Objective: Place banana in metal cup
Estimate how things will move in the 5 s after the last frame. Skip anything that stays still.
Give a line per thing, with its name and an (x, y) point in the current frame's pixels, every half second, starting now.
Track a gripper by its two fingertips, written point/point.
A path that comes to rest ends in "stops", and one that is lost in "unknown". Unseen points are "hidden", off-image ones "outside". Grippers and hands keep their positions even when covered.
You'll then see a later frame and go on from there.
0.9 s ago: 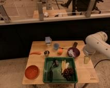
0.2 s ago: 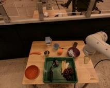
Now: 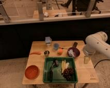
robot's right gripper: (87, 63)/(83, 50) (87, 63)/(83, 50) (87, 63)/(83, 50) (87, 63)/(83, 50) (85, 64)/(77, 52) (84, 65)/(71, 57) (84, 65)/(70, 59) (75, 64)/(61, 63) (69, 64)/(56, 66) (69, 64)/(57, 66) (71, 61)/(59, 62)

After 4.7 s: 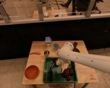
yellow banana: (64, 66) (64, 66) (64, 66) (64, 66) (64, 66) (64, 66) (64, 66) (64, 65) (60, 60) (52, 55) (49, 53)
robot's right gripper: (70, 63)/(58, 64) (72, 61)/(60, 62) (72, 62)/(60, 63) (71, 63)/(60, 64) (71, 63)/(60, 65) (70, 64)/(60, 66) (66, 65)/(63, 65) (65, 63)/(65, 63) (61, 57)/(61, 57) (53, 53)/(53, 53) (50, 52)/(49, 52)

